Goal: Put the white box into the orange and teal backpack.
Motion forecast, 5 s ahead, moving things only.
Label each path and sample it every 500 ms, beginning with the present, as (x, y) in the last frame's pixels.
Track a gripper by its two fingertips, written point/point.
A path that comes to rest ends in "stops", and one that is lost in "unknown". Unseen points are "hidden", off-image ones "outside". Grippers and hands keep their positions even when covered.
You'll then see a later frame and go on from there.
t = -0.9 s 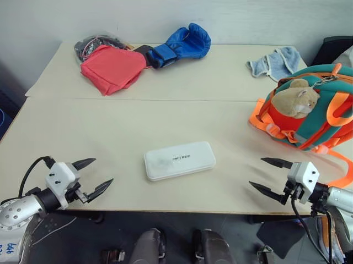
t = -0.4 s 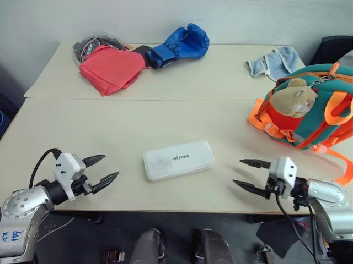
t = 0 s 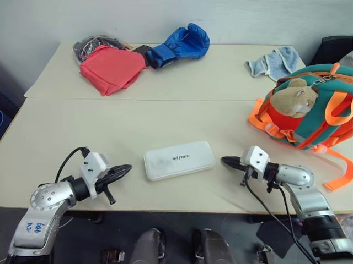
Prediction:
white box: (180, 161) (178, 162) (195, 167) (195, 167) (198, 168) (191, 166) (180, 154) (173, 146) (165, 138) (149, 127) (164, 109)
orange and teal backpack: (315, 109) (315, 109) (315, 109) (315, 109) (318, 112) (318, 112) (318, 112) (314, 109) (310, 105) (301, 103) (281, 116)
tan plush keychain: (295, 100) (295, 100) (295, 100) (295, 100) (299, 102) (299, 102) (299, 102) (288, 96) (276, 90) (258, 85) (242, 107)
left gripper: (131, 166)/(132, 167) (142, 160)/(142, 162) (158, 162)/(158, 164) (148, 159)/(144, 162) (168, 160)/(159, 164) (184, 164)/(179, 167) (170, 157)/(166, 160) (164, 152)/(160, 153) (158, 146)/(154, 147) (145, 135)/(141, 136) (156, 122)/(150, 119)
right gripper: (222, 158)/(221, 160) (213, 160)/(213, 162) (234, 172)/(233, 173) (239, 169)/(238, 171) (233, 166)/(233, 168) (225, 162)/(225, 165) (242, 172)/(237, 183) (251, 151)/(243, 160) (259, 131)/(249, 138) (254, 112)/(242, 117) (252, 135)/(243, 142)

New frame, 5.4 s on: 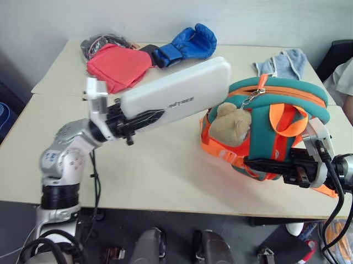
white box: (176, 94) (202, 111) (253, 113) hidden hidden hidden hidden hidden hidden hidden hidden
tan plush keychain: (230, 125) (231, 133) (228, 128) (229, 128) (232, 131) (231, 132) (231, 131) (206, 102) (190, 112) (190, 130) (193, 127)
left gripper: (165, 111)/(158, 106) (186, 121)/(183, 112) (229, 119)/(227, 108) (208, 121)/(207, 103) (177, 129)/(175, 102) (206, 145)/(207, 109) (224, 141)/(224, 115) (205, 107)/(203, 94) (191, 113)/(189, 106) (170, 144)/(166, 130) (143, 162)/(138, 137)
right gripper: (251, 153)/(243, 162) (249, 153)/(242, 160) (245, 153)/(238, 160) (247, 153)/(240, 159) (250, 153)/(243, 159) (248, 152)/(241, 158) (246, 151)/(239, 157) (248, 145)/(241, 150) (253, 142)/(246, 146) (268, 143)/(251, 151) (288, 150)/(265, 172)

